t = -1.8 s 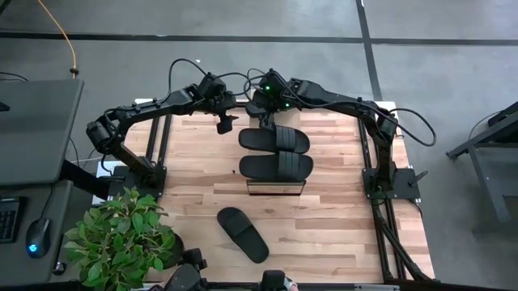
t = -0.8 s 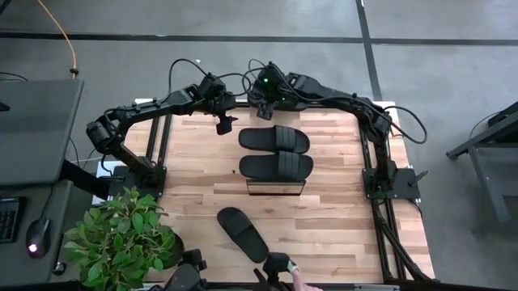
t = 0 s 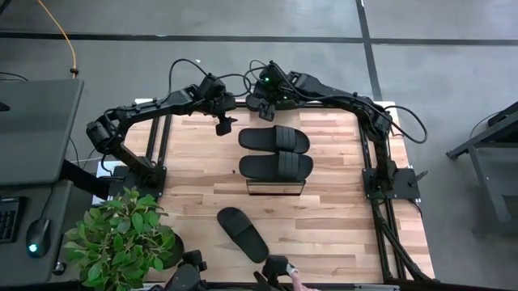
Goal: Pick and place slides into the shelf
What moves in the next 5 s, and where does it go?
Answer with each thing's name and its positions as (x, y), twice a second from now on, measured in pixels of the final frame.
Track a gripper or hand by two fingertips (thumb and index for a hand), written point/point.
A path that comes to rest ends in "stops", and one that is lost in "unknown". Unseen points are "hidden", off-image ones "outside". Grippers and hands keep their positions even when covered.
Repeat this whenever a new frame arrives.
human hand: (292, 282)/(289, 268) (290, 284)/(286, 271) (294, 281)/(291, 266) (295, 281)/(292, 267) (311, 286)/(308, 274) (325, 283)/(322, 270) (332, 280)/(328, 266) (333, 280)/(329, 266) outside outside outside
robot's right gripper: (259, 107)/(262, 94) (256, 112)/(259, 100) (261, 104)/(265, 91) (257, 105)/(261, 92) (270, 102)/(274, 88) (282, 104)/(286, 91) (288, 100)/(293, 87) (287, 98)/(292, 85) (285, 101)/(290, 88) (279, 98)/(284, 84) (255, 124)/(256, 109)

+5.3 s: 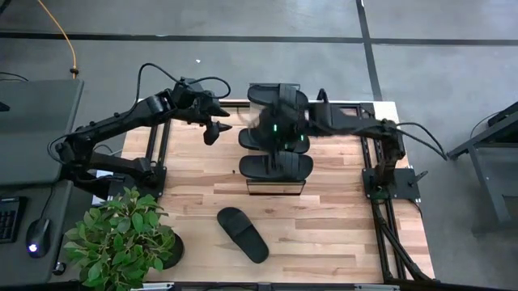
black slide sandal: (243, 234) (243, 234) (243, 234) (243, 234) (243, 234) (241, 235) (238, 236) (238, 229) (241, 215) (253, 180) (265, 135)
robot's left gripper: (229, 116)/(231, 127) (230, 125)/(230, 136) (229, 130)/(229, 140) (229, 130)/(228, 140) (229, 130)/(228, 140) (229, 130)/(229, 140) (229, 130)/(229, 140) (229, 129)/(229, 139) (229, 129)/(229, 139) (233, 121)/(232, 133) (237, 113)/(238, 129)
robot's right gripper: (253, 161)/(252, 144) (255, 196)/(254, 178) (253, 211)/(254, 195) (249, 220)/(249, 204) (249, 233)/(247, 217) (240, 231)/(239, 217) (232, 225)/(232, 222) (234, 216)/(234, 216) (238, 197)/(238, 197) (257, 164)/(257, 164) (273, 116)/(273, 116)

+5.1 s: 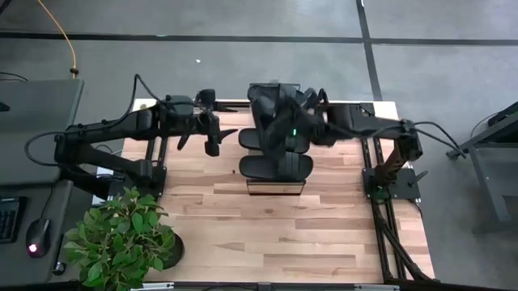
black slide sandal: (268, 126) (269, 117) (268, 111) (267, 111) (267, 113) (266, 114) (265, 115) (264, 116) (264, 116) (262, 116) (255, 117)
robot's left gripper: (237, 113)/(238, 128) (236, 110)/(238, 125) (240, 113)/(241, 128) (255, 118)/(254, 133) (263, 126)/(261, 141) (269, 128)/(266, 143) (262, 122)/(261, 137) (256, 118)/(255, 132) (257, 119)/(257, 133) (256, 122)/(256, 128) (251, 123)/(251, 126)

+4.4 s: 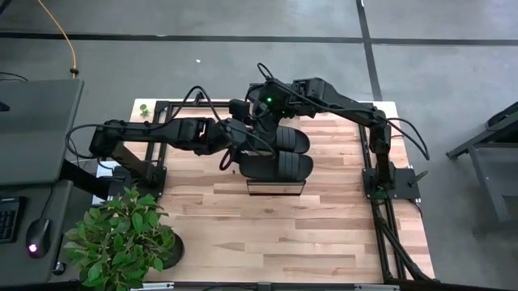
black slide sandal: (263, 116) (256, 117) (249, 118) (223, 105) (205, 99) (200, 100) (202, 104) (205, 107) (204, 104) (211, 103) (218, 104)
robot's left gripper: (257, 120)/(256, 129) (253, 123)/(253, 126) (240, 118)/(240, 121) (220, 109)/(220, 112) (186, 106)/(187, 110) (179, 109)/(180, 113) (175, 111)/(176, 116) (183, 116)/(184, 121) (175, 107)/(176, 112) (188, 113)/(188, 118) (197, 116)/(197, 120)
robot's right gripper: (274, 108)/(274, 108) (273, 110)/(273, 110) (265, 104)/(272, 97) (258, 113)/(263, 104) (250, 120)/(252, 106) (252, 99)/(254, 84) (257, 100)/(257, 84) (253, 104)/(252, 88) (258, 108)/(256, 93) (258, 108)/(256, 89) (251, 112)/(249, 98)

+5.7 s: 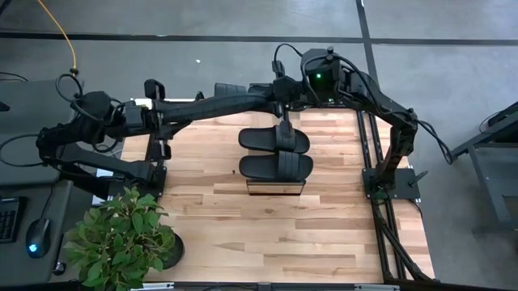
black slide sandal: (222, 103) (230, 86) (237, 109) (239, 122) (233, 133) (230, 146) (228, 154) (235, 150) (245, 150) stops
robot's left gripper: (192, 114)/(193, 122) (166, 106)/(167, 120) (170, 106)/(170, 122) (173, 112)/(172, 127) (177, 120)/(177, 133) (182, 124)/(183, 139) (187, 126)/(187, 140) (189, 123)/(191, 136) (196, 141)/(195, 146) (209, 149)/(210, 154) (213, 145)/(214, 149)
robot's right gripper: (250, 105)/(250, 104) (258, 96)/(258, 95) (267, 110)/(267, 109) (267, 119)/(267, 118) (260, 129)/(260, 129) (259, 142)/(259, 141) (259, 148)/(259, 148) (264, 147)/(264, 146) (271, 150)/(271, 149) stops

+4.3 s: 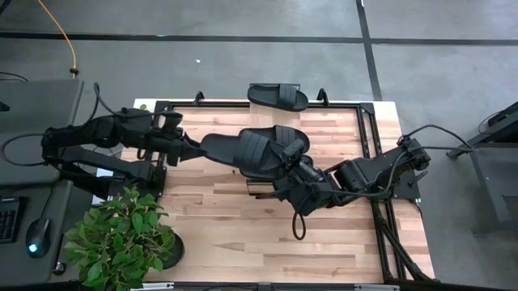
black slide sandal: (246, 152) (246, 151) (245, 150) (247, 148) (248, 144) (250, 136) (255, 128) (260, 122) (266, 116) (272, 111) (275, 115)
robot's left gripper: (207, 149)/(208, 154) (212, 145)/(212, 149) (219, 146)/(220, 150) (220, 144)/(220, 145) (220, 142)/(221, 142) (219, 135)/(220, 135) (228, 124)/(229, 124) (240, 114)/(240, 114) (249, 111)/(250, 111) (253, 113)/(253, 112) (258, 120)/(259, 119)
robot's right gripper: (273, 148)/(273, 148) (273, 150)/(273, 150) (272, 151)/(272, 151) (274, 151)/(273, 148) (285, 141)/(286, 134) (302, 126)/(309, 116) (295, 137)/(303, 125) (300, 144)/(308, 132) stops

